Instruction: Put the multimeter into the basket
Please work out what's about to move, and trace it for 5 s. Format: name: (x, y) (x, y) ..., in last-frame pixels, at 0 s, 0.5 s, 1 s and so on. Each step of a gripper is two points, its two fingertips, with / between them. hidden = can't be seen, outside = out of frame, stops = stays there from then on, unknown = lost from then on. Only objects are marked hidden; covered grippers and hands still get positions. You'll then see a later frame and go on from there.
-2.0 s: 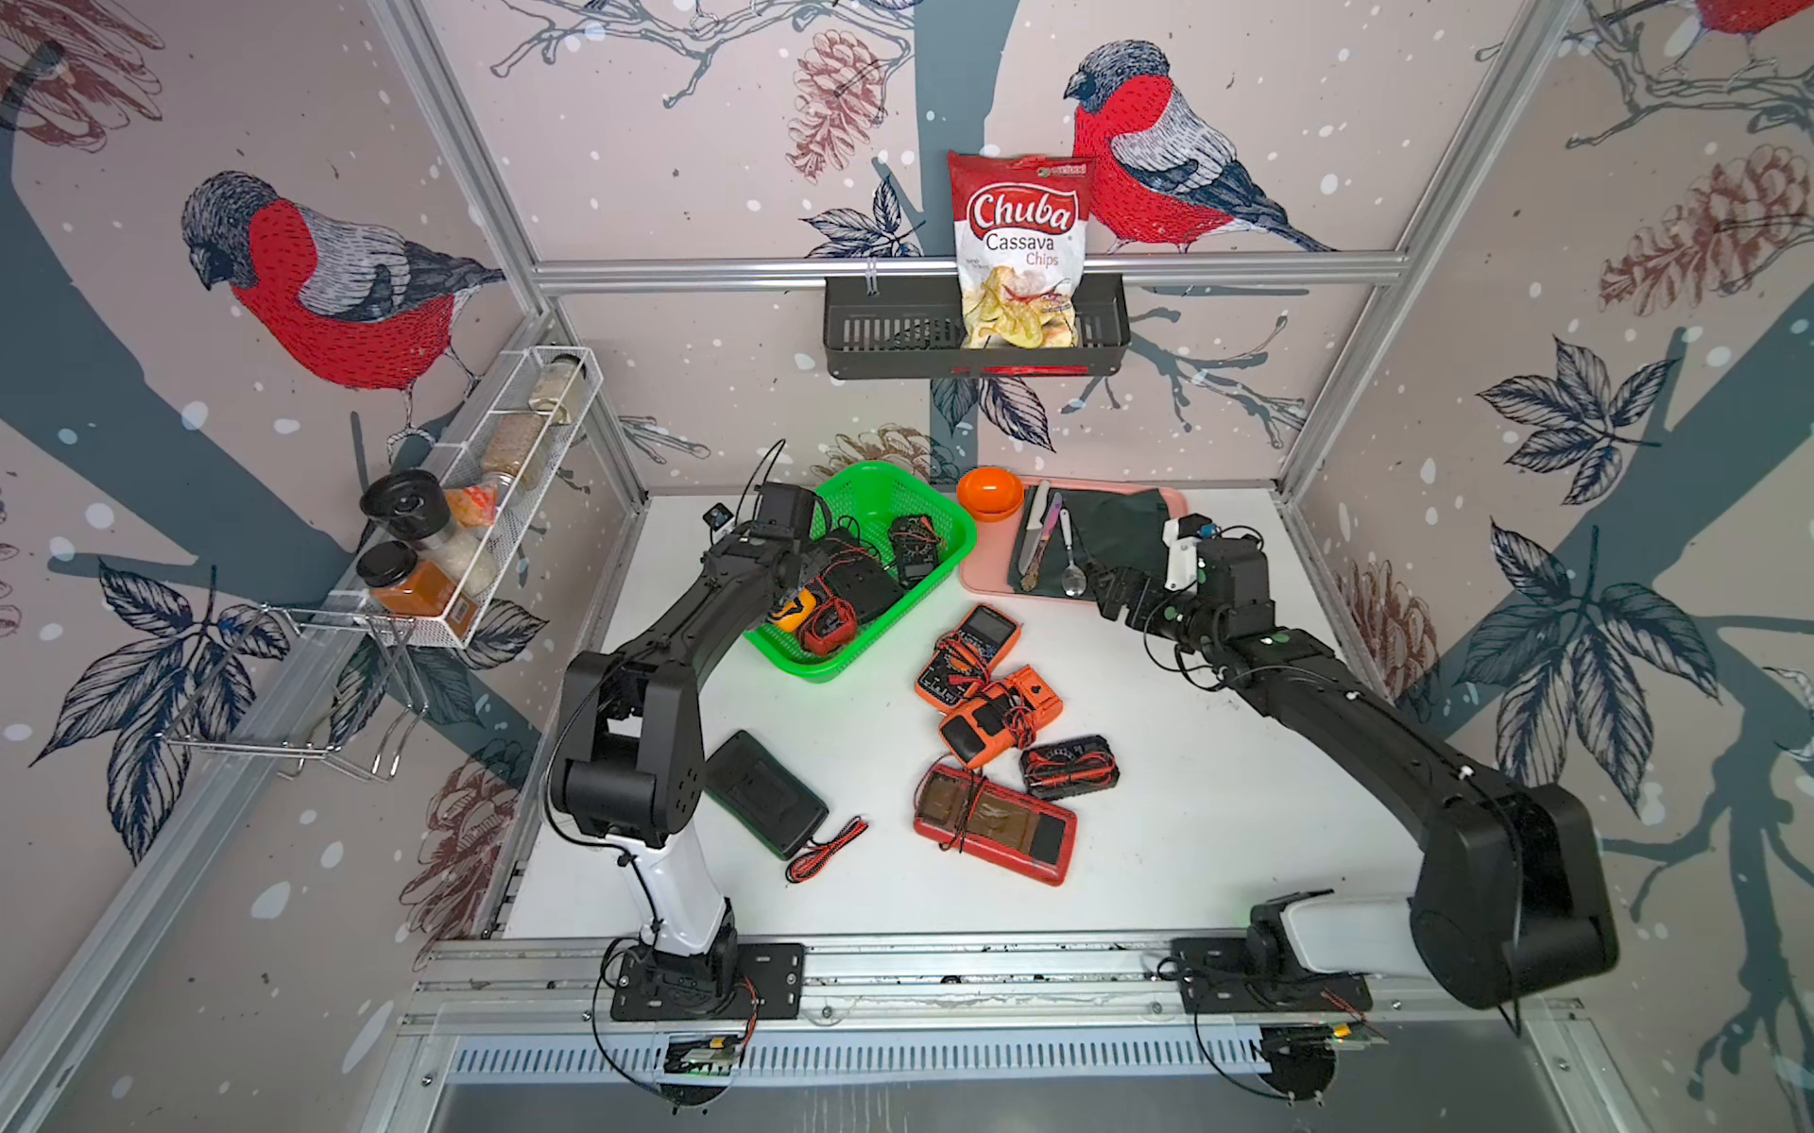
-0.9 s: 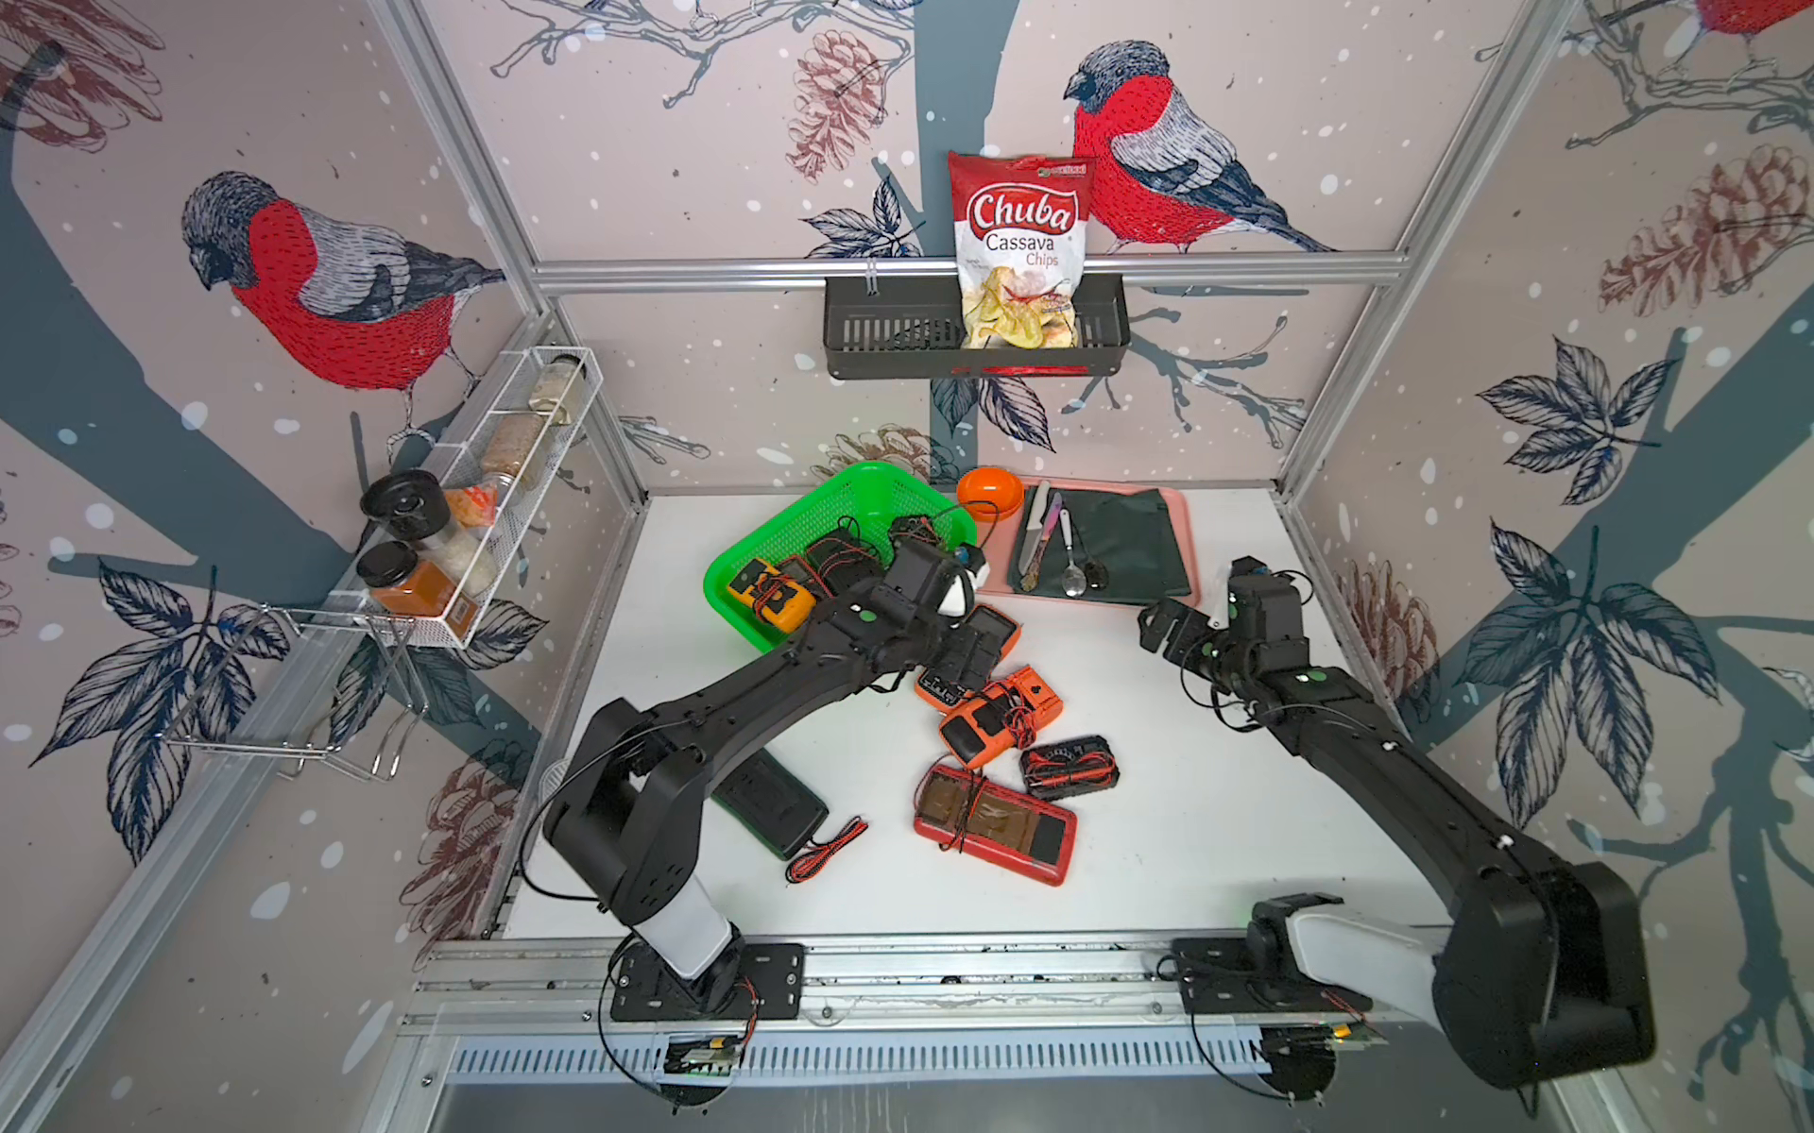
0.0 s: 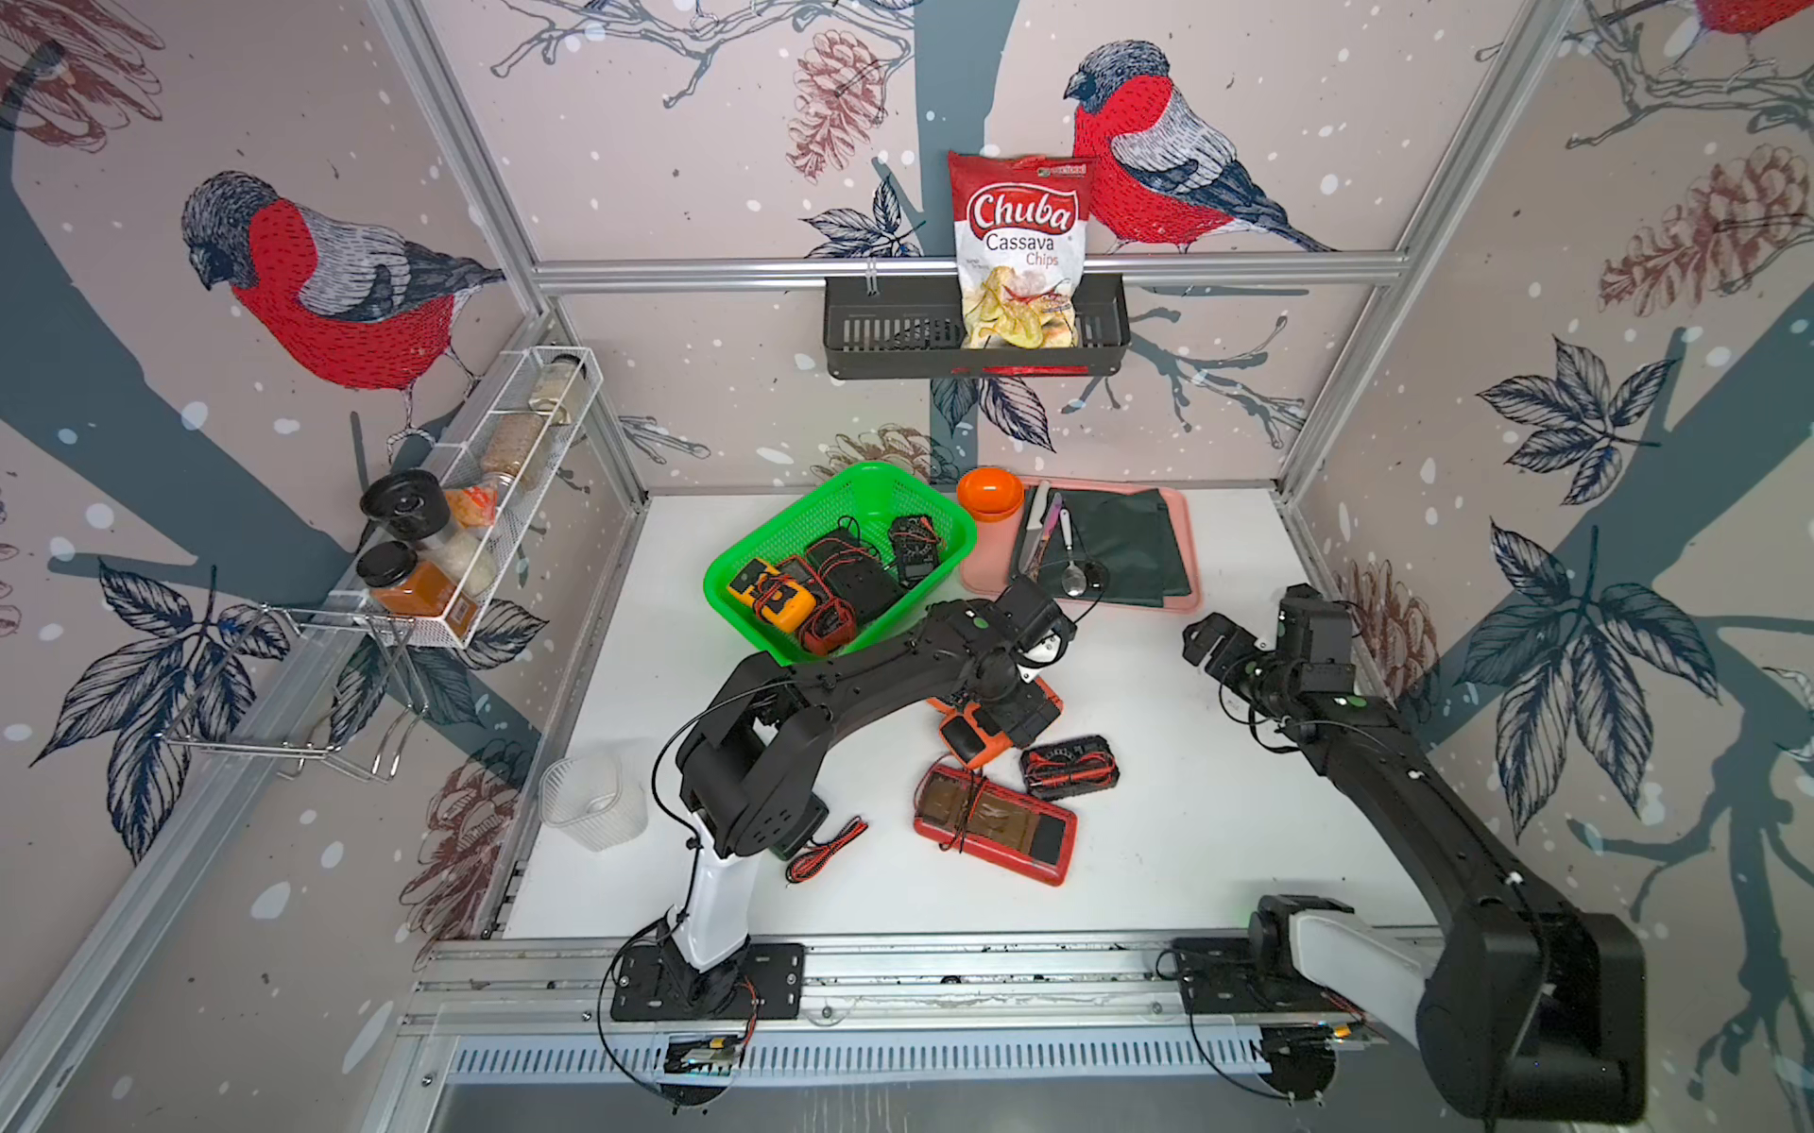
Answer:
orange multimeter: (1001, 714) (1001, 714) (1003, 714) (1006, 714) (1006, 711) (1020, 649) (924, 533) (865, 552) (856, 561) stops
robot's left gripper: (994, 679)/(1039, 730) (991, 685)/(1034, 735) (993, 684)/(1036, 736) (995, 687)/(1030, 729) (995, 676)/(1037, 720) (992, 624)/(1047, 659) (880, 547)/(945, 538) (831, 542)/(879, 507) (828, 549)/(870, 513) (820, 570)/(860, 535) (822, 573)/(865, 535)

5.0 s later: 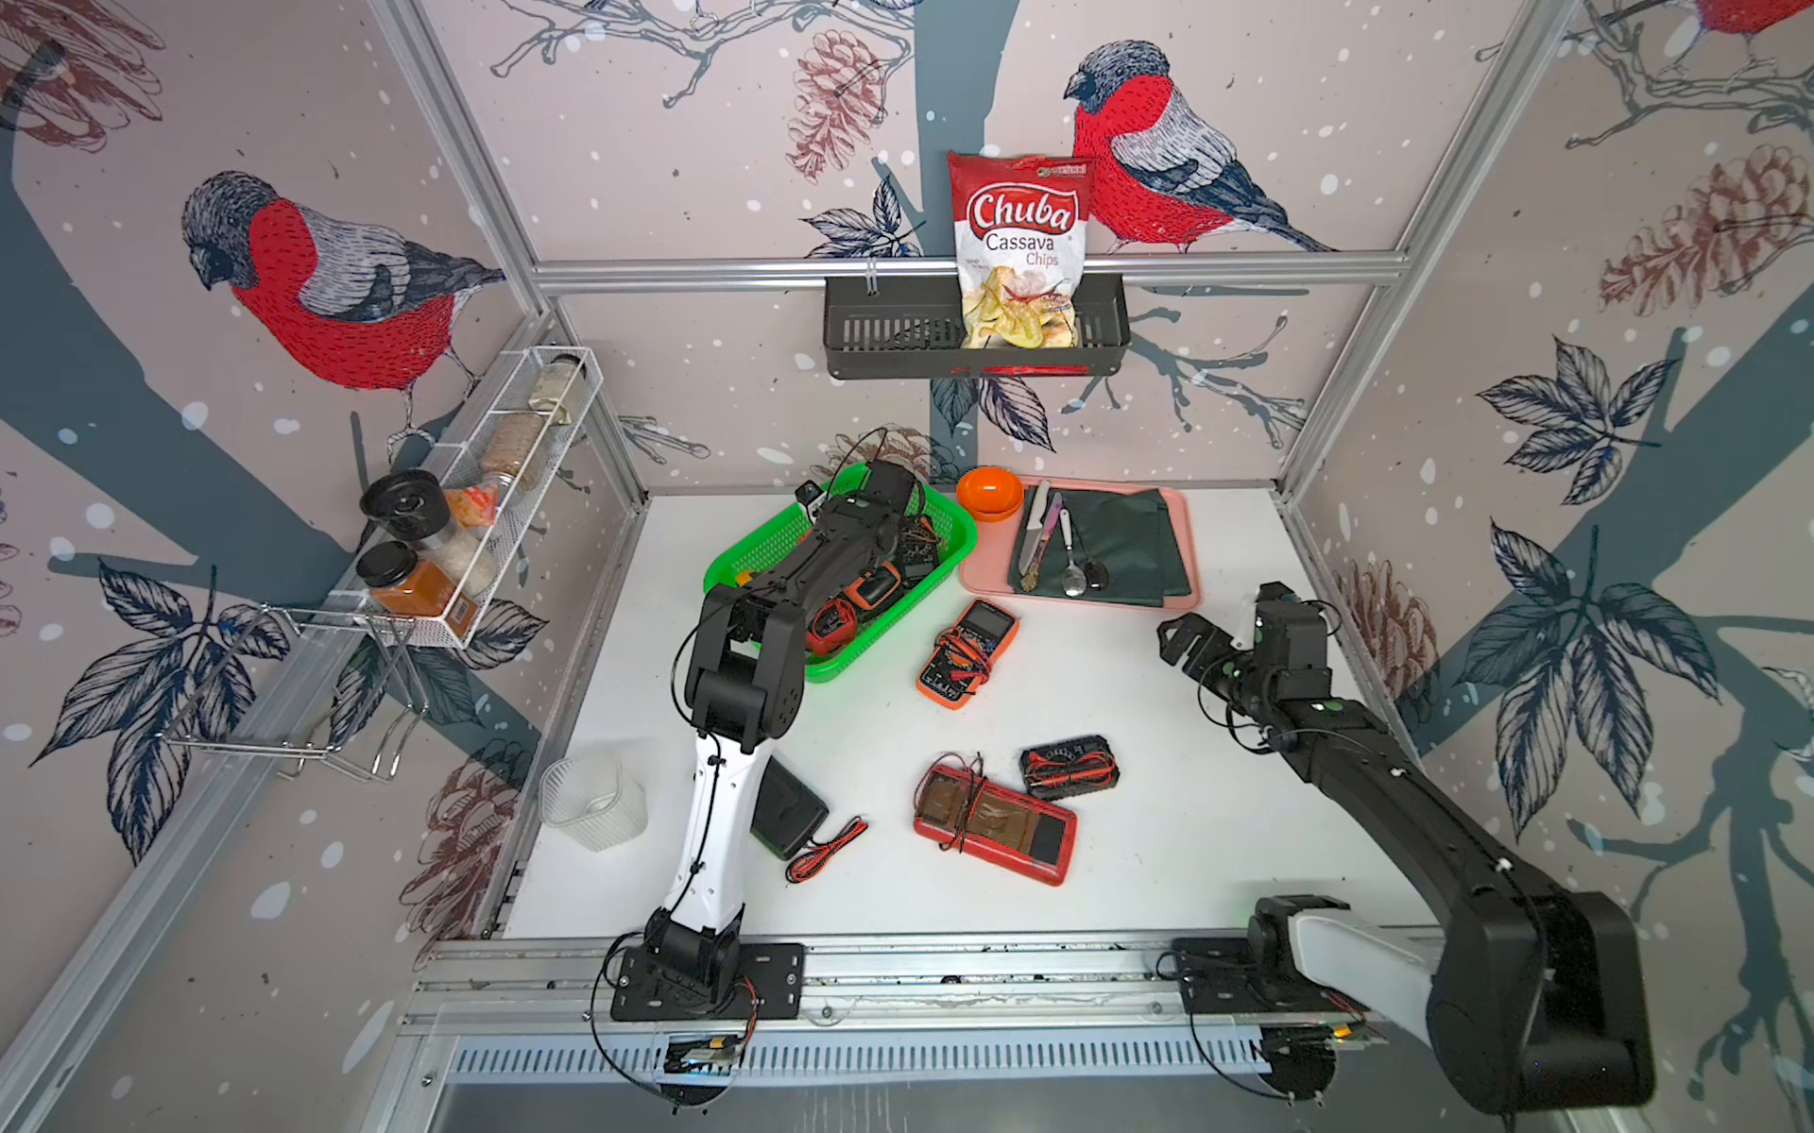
small black multimeter with red leads: (1069, 768) (1069, 768) (1069, 768) (1069, 768) (1069, 768) (1069, 768) (1069, 759) (1071, 719) (1018, 605) (956, 521) (925, 498)
robot's left gripper: (822, 572)/(865, 534) (811, 556)/(861, 516) (887, 583)/(954, 577) (1015, 644)/(1064, 691) (1083, 698)/(1109, 763) (1076, 732)/(1095, 799) (1060, 740)/(1077, 798) (1066, 728)/(1079, 773) (1011, 580)/(1033, 622) (927, 484)/(957, 516) (913, 469)/(943, 497)
robot's right gripper: (1161, 628)/(1214, 663) (1157, 627)/(1211, 659) (1152, 637)/(1210, 669) (1189, 646)/(1247, 686) (1218, 651)/(1273, 696) (1215, 655)/(1268, 700) (1212, 654)/(1265, 697) (1212, 653)/(1264, 697) (1212, 646)/(1264, 688) (1185, 636)/(1242, 673) (1164, 633)/(1222, 668)

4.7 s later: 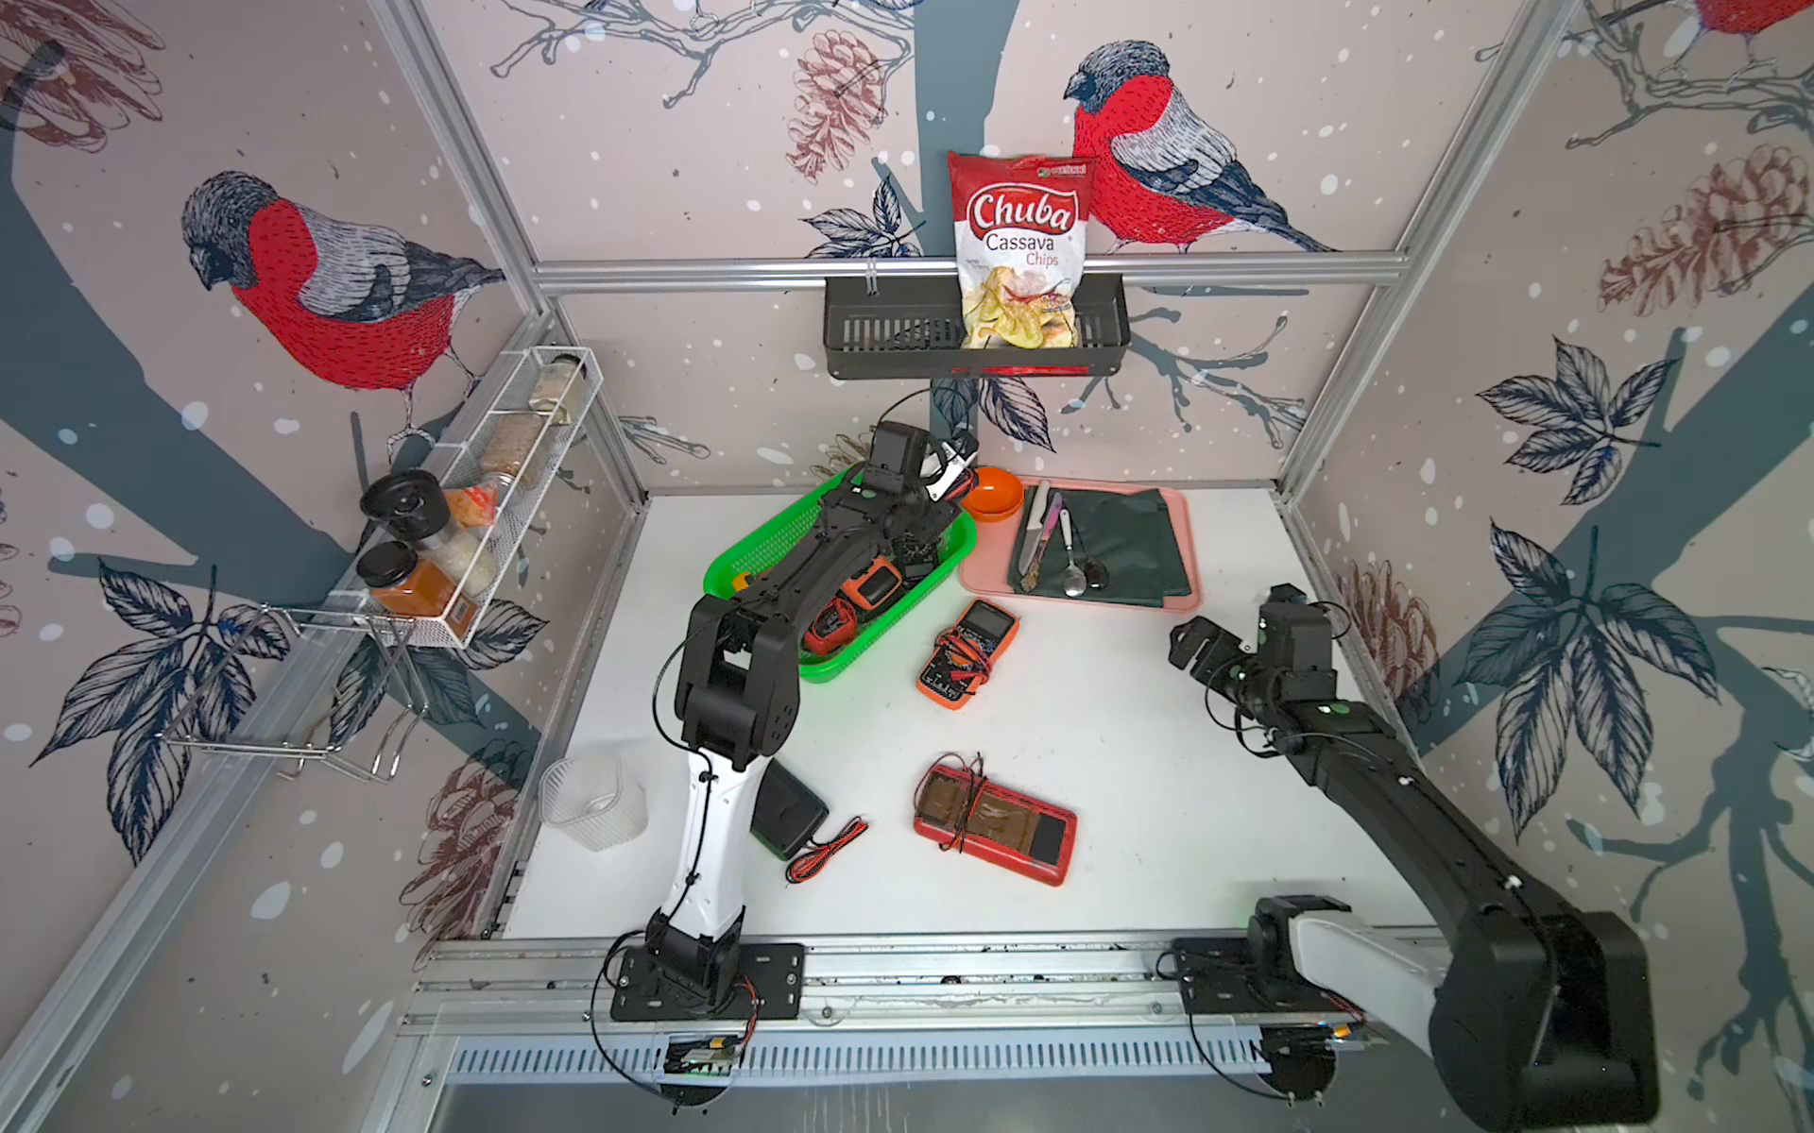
small black multimeter with red leads: (938, 504) (918, 495) (896, 487) (887, 494) (879, 504) stops
robot's left gripper: (921, 476)/(951, 507) (909, 470)/(939, 498) (873, 474)/(903, 499) (866, 484)/(897, 507) (861, 493)/(891, 518) (855, 491)/(893, 519) (848, 474)/(896, 505) (859, 509)/(917, 535) (952, 650)/(981, 716) (994, 760)/(994, 838) (994, 774)/(993, 851)
robot's right gripper: (1175, 632)/(1233, 667) (1158, 635)/(1216, 670) (1137, 640)/(1195, 672) (1132, 636)/(1190, 667) (1132, 630)/(1190, 663) (1134, 629)/(1192, 662) (1135, 631)/(1194, 663) (1139, 627)/(1198, 660) (1144, 630)/(1205, 662) (1158, 636)/(1219, 670) (1162, 641)/(1224, 675)

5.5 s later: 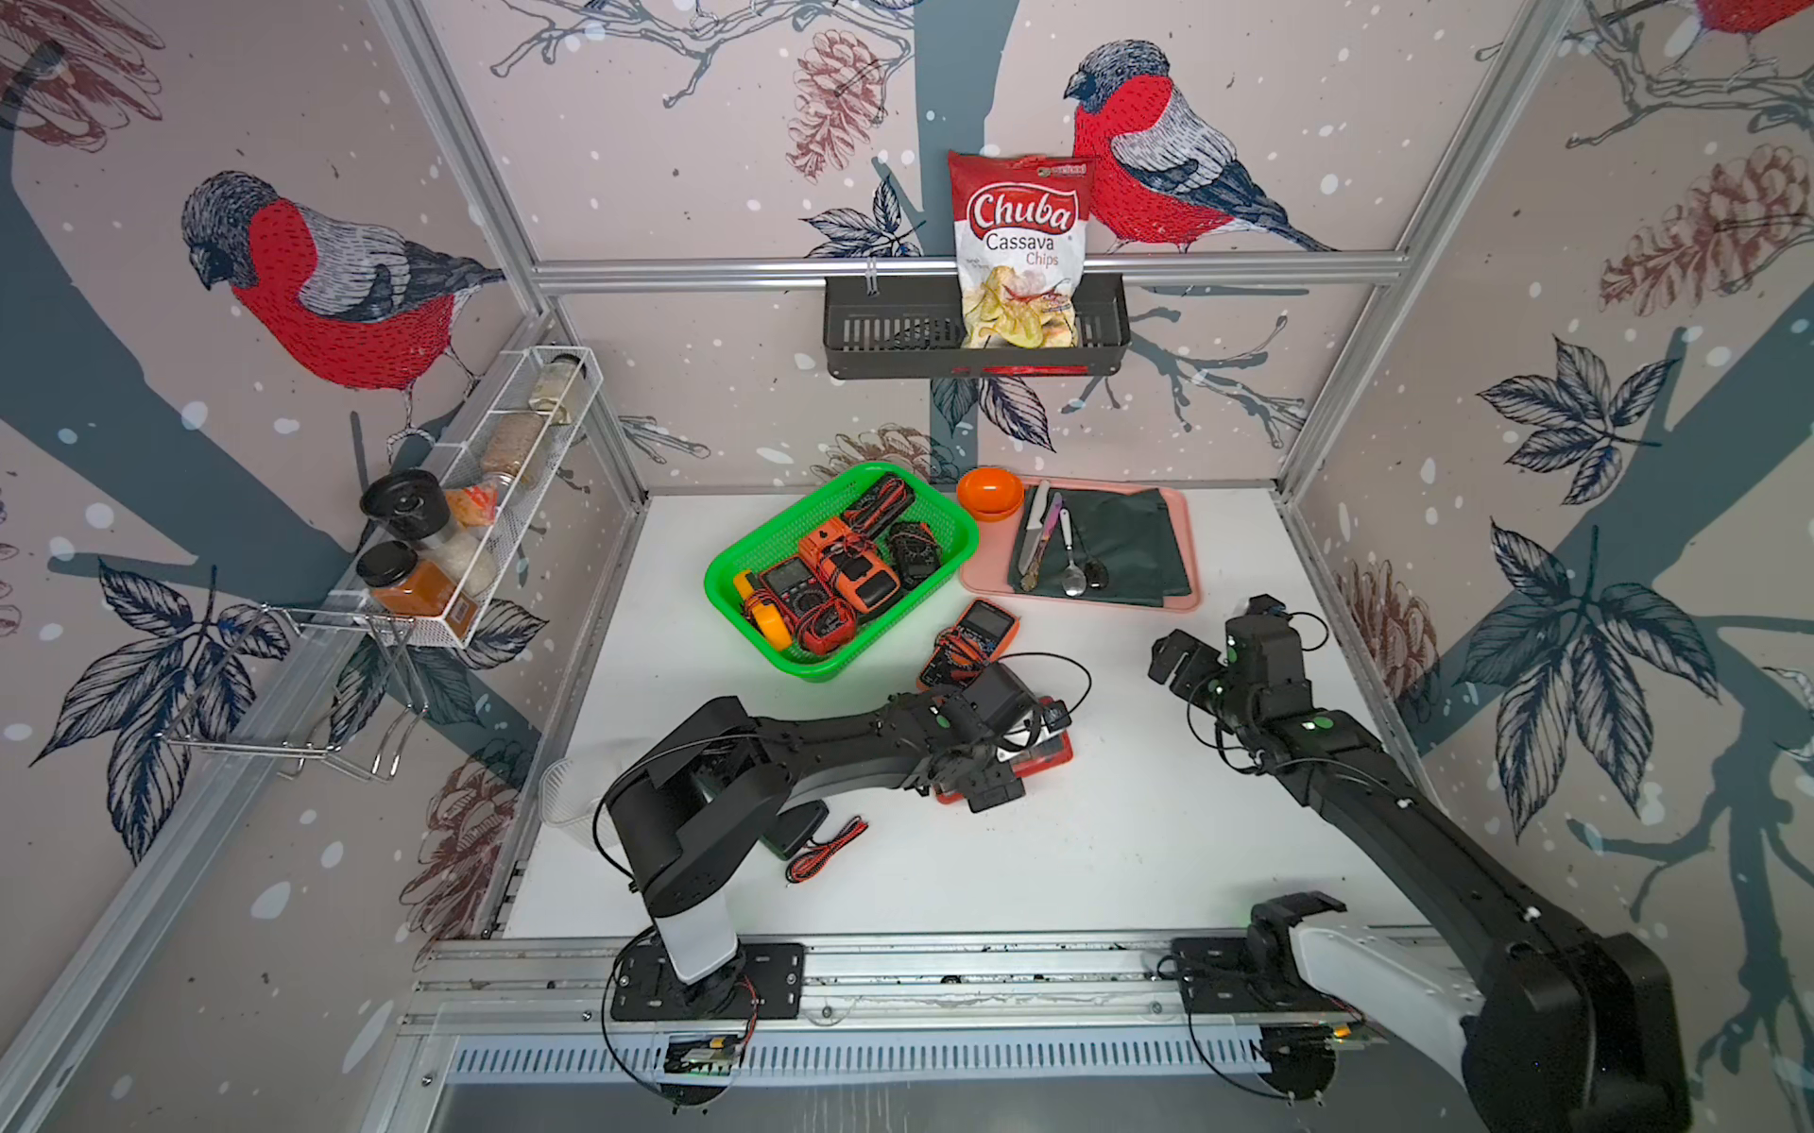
large red multimeter: (998, 753) (994, 722) (981, 722) (984, 722) (986, 712) (978, 666) (928, 594) (869, 571) stops
robot's left gripper: (985, 715)/(1008, 781) (960, 697)/(1019, 732) (949, 712)/(1012, 726) (953, 710)/(1015, 726) (956, 706)/(1018, 723) (933, 671)/(1000, 688) (793, 651)/(864, 636) (758, 656)/(823, 632) (769, 588)/(821, 584) (801, 555)/(848, 570) (825, 560)/(856, 575)
robot's right gripper: (1157, 646)/(1218, 680) (1130, 675)/(1179, 707) (1081, 684)/(1106, 701) (1014, 670)/(1040, 676) (987, 679)/(1000, 682) (987, 639)/(999, 640) (905, 557)/(918, 550) (843, 542)/(852, 533) (848, 534)/(849, 529) stops

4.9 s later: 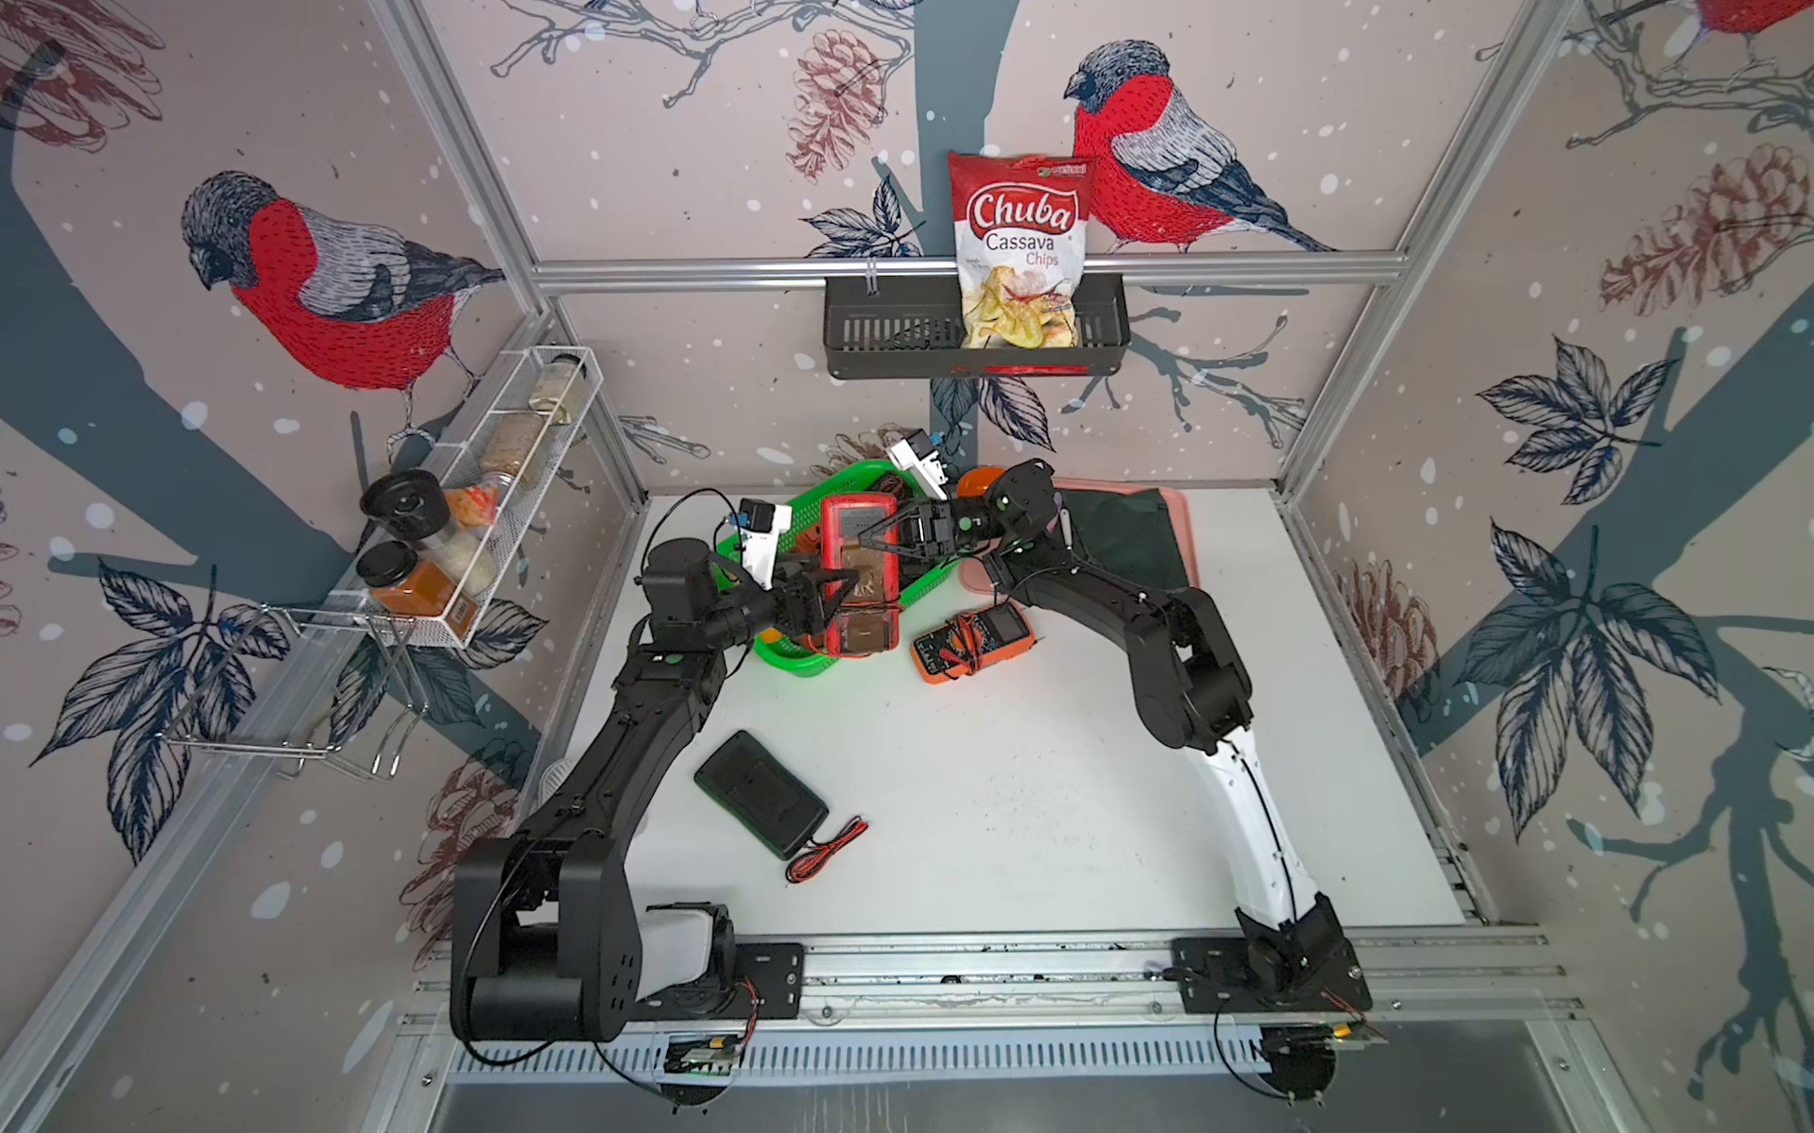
large red multimeter: (859, 572) (851, 568) (815, 557) (798, 553) (797, 563) (794, 576) stops
robot's left gripper: (818, 558)/(854, 574) (844, 567)/(856, 573) (796, 561)/(813, 558) (781, 551)/(795, 541) (779, 563)/(792, 552) (760, 586)/(792, 561) (725, 585)/(761, 561) (792, 607)/(853, 590) (846, 658)/(912, 653) (859, 666)/(926, 664) (830, 661)/(899, 651)
robot's right gripper: (859, 540)/(852, 537) (867, 540)/(859, 535) (922, 477)/(946, 472) (1023, 512)/(1088, 517) (1077, 518)/(1150, 529) (1068, 530)/(1141, 539) (1062, 533)/(1134, 542) (1033, 550)/(1086, 554) (1007, 563)/(1037, 561) (999, 591)/(1020, 587) (994, 644)/(1021, 638)

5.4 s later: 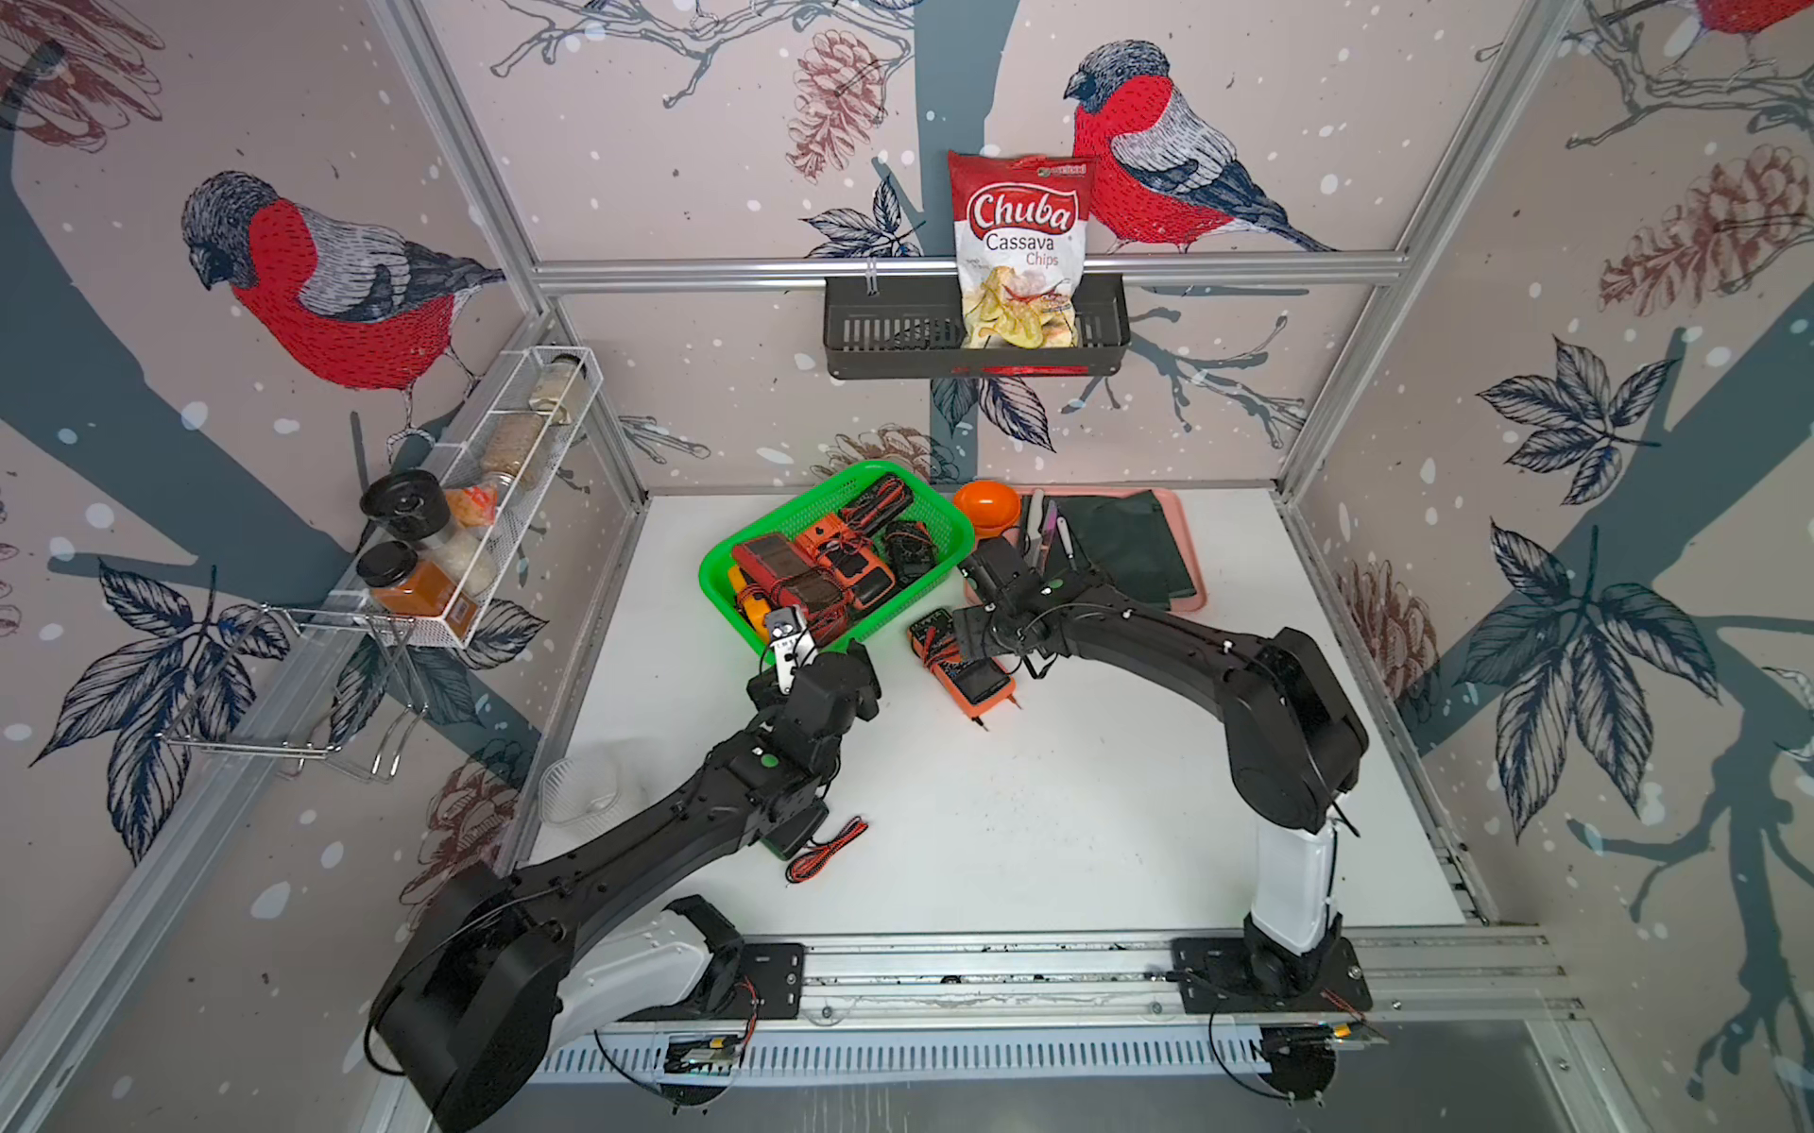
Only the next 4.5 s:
orange multimeter with dark face: (961, 663) (958, 663) (963, 641) (960, 590) (941, 510) (909, 492) (887, 495) (887, 512) stops
robot's left gripper: (782, 665)/(852, 643) (710, 686)/(777, 648) (715, 689)/(782, 653) (712, 687)/(779, 649) (714, 687)/(780, 649) (718, 689)/(784, 653) (720, 697)/(786, 662) (721, 697)/(787, 662) (716, 705)/(780, 666) (705, 743)/(766, 696)
robot's right gripper: (964, 636)/(1019, 625) (938, 673)/(996, 651) (943, 684)/(987, 661) (946, 611)/(997, 581) (921, 532)/(972, 504) (885, 512)/(934, 485) (872, 519)/(917, 493) (875, 543)/(917, 516) (863, 535)/(913, 503) (878, 529)/(935, 499)

